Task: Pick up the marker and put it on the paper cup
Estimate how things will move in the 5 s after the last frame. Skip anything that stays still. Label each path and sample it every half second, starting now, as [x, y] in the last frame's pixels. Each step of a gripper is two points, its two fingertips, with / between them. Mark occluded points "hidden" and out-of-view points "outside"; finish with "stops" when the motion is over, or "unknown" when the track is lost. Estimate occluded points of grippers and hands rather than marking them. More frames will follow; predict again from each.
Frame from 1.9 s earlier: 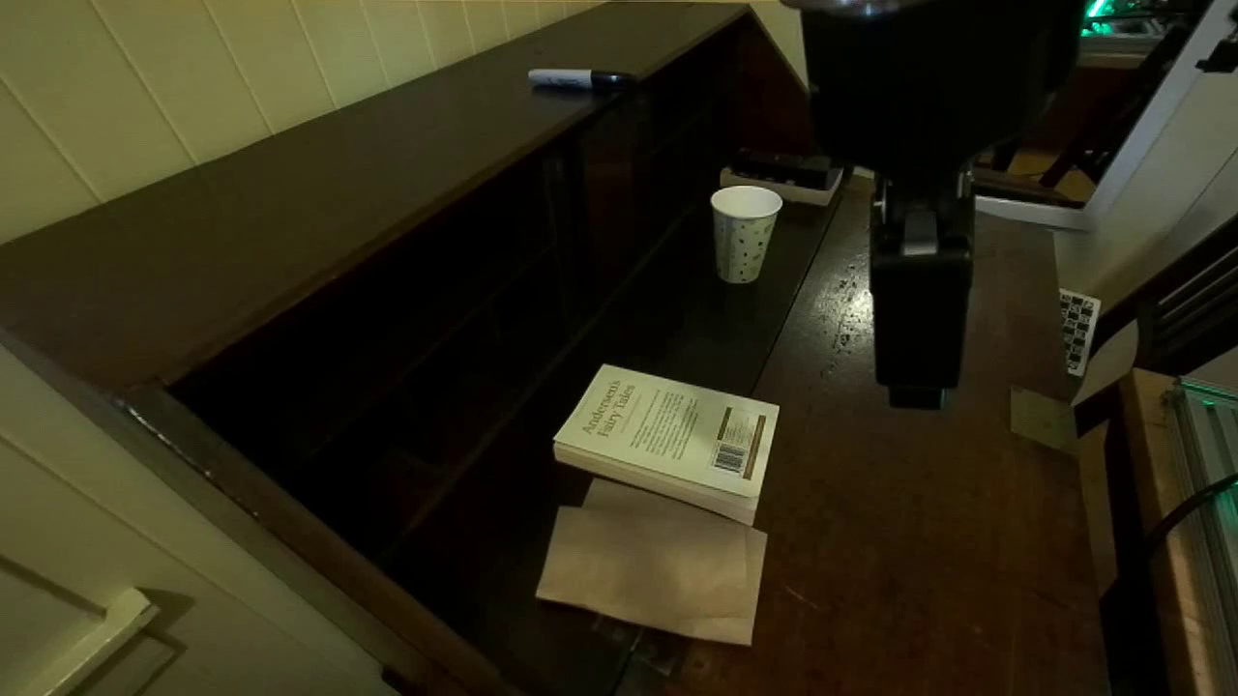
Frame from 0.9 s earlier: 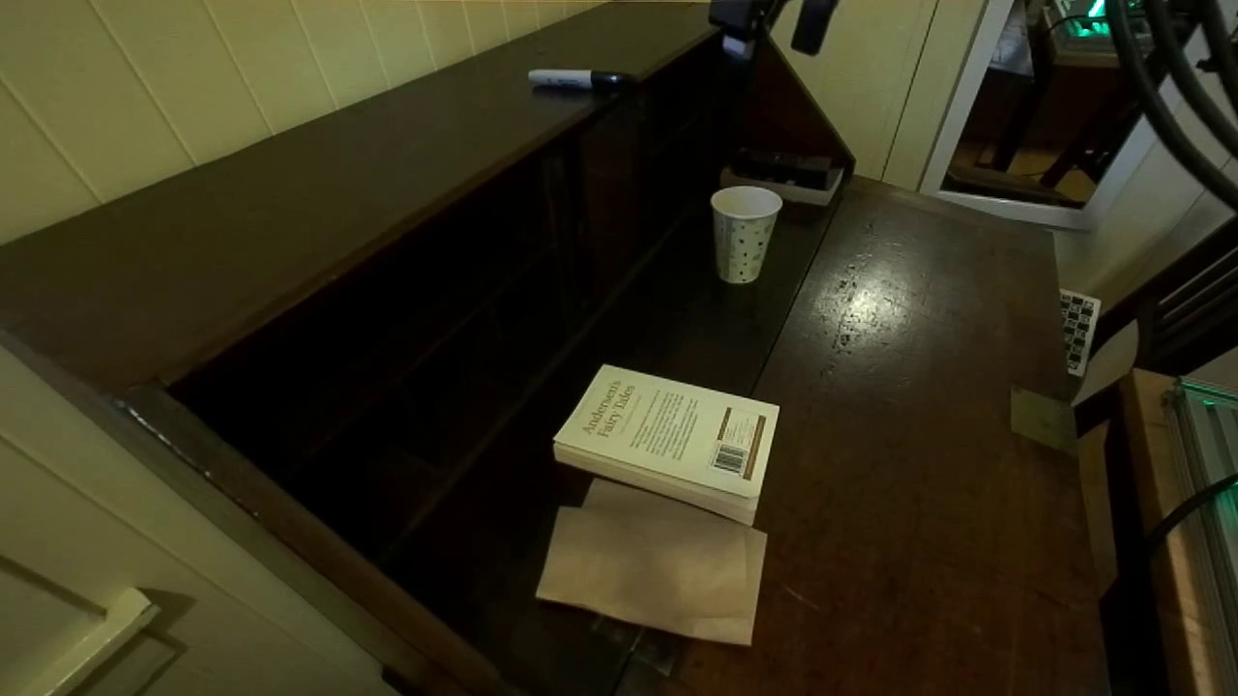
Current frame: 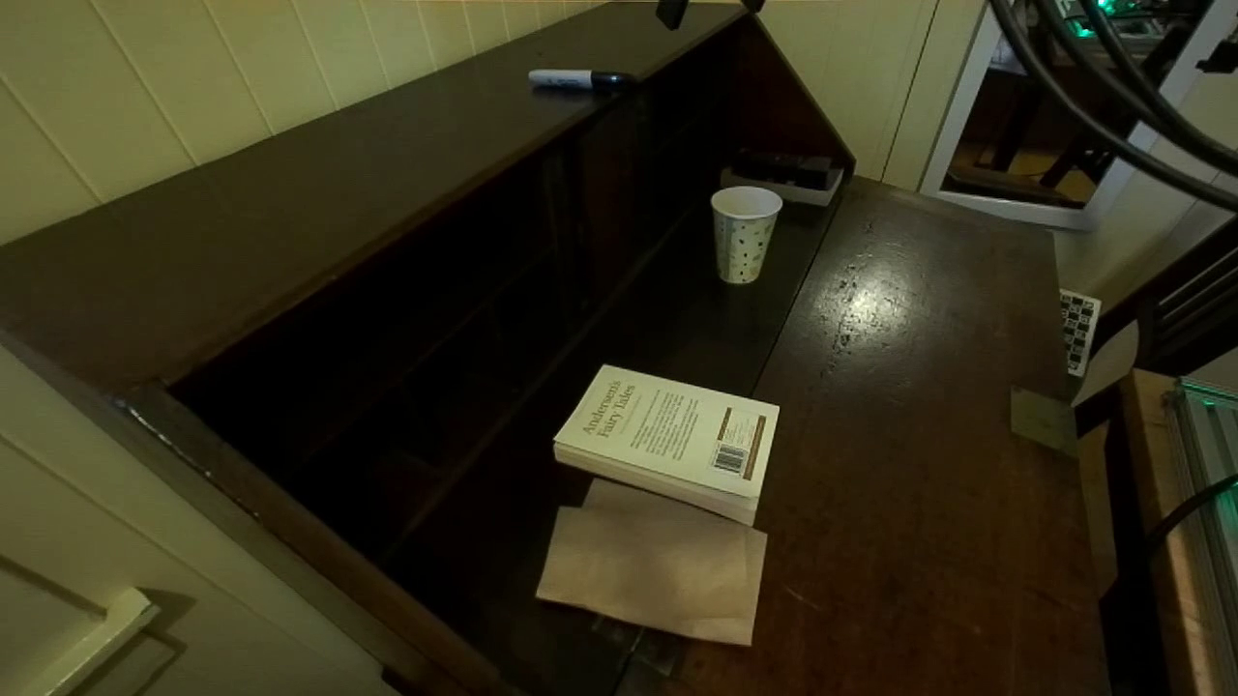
gripper: [747, 0]/[669, 15] outside outside outside [667, 15]/[615, 22] [663, 21]/[607, 24] [655, 15]/[600, 20] [636, 45]/[581, 52] [606, 59]/[577, 63] [606, 71]/[585, 75] [611, 72]/[598, 74]

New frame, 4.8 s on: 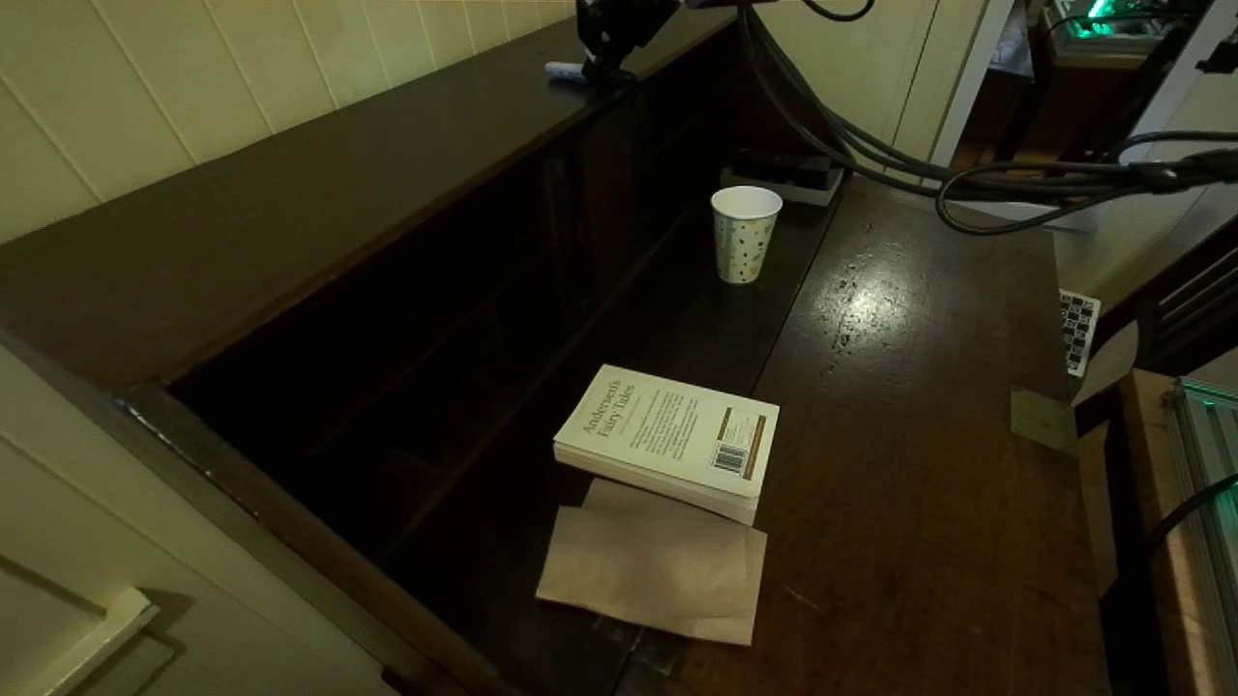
grey marker with black cap: [592, 73] [619, 66] [645, 50] [668, 39] [679, 39] [681, 51] [699, 79] [727, 99] [745, 129] [757, 155] [756, 168]
gripper: [603, 75]/[591, 77] [629, 64]/[615, 66] [650, 60]/[633, 63] [688, 34]/[669, 36] [692, 37]/[673, 39] [692, 46]/[673, 48] [708, 84]/[689, 87] [743, 108]/[724, 110] [759, 146]/[741, 149] [780, 178]/[762, 183] [777, 173]/[760, 177]

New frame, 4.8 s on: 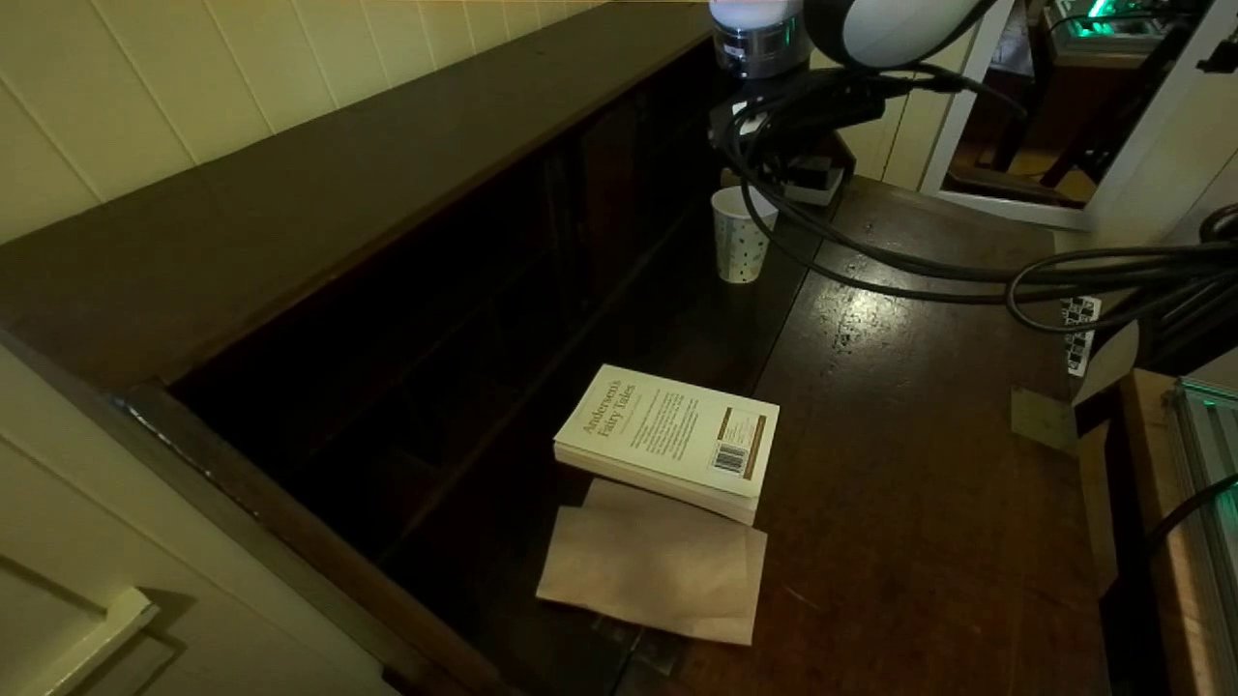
grey marker with black cap: [758, 166] [752, 171] [750, 186] [753, 188] [754, 189] [760, 194] stops
gripper: [780, 178]/[762, 182] [770, 173]/[753, 178] [762, 183]/[745, 188] [764, 184]/[748, 189] [765, 185]/[749, 191] [767, 186]/[748, 192] [788, 174]/[732, 194] [791, 165]/[721, 191] [783, 137]/[714, 167] [791, 115]/[721, 144] [815, 96]/[748, 130]

